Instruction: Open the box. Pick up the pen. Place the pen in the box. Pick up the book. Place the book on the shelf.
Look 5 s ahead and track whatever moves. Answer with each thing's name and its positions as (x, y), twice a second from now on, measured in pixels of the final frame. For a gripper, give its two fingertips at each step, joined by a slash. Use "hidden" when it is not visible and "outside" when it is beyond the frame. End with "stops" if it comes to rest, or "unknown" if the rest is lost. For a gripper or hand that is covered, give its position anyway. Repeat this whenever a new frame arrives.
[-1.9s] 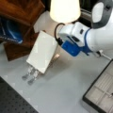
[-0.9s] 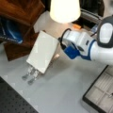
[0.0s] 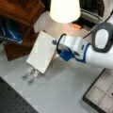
white book: (43, 52) (43, 52) (43, 52) (43, 52) (42, 52) (41, 51) (42, 50) (42, 46) (42, 43) (43, 39) (44, 34)
gripper: (54, 43)/(60, 50) (50, 46)/(58, 51) (49, 47)/(56, 51) (49, 47)/(57, 51) (50, 48)/(55, 50) (51, 48)/(51, 49) (52, 48)/(52, 48) (53, 43)/(53, 44) (52, 40)/(53, 40) (53, 36)/(54, 36) (55, 32)/(56, 32)

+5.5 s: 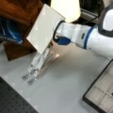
white book: (44, 29) (46, 21) (46, 16) (45, 12) (42, 8) (38, 5) (35, 4) (34, 3) (33, 4) (32, 5) (34, 8)
gripper: (55, 28)/(56, 28) (57, 21)/(57, 21) (57, 15)/(58, 16) (57, 11)/(57, 11) (53, 8)/(54, 8) (48, 4)/(49, 5) (46, 2)/(47, 3) (43, 1)/(44, 1) outside/(43, 0) outside outside

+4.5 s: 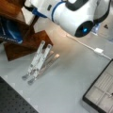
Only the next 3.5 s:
white book: (31, 5) (33, 7) (34, 8) stops
gripper: outside outside outside/(47, 0) outside/(48, 0) outside/(54, 5) (48, 2)/(62, 10) (53, 16)/(69, 26) (54, 27)/(70, 36)

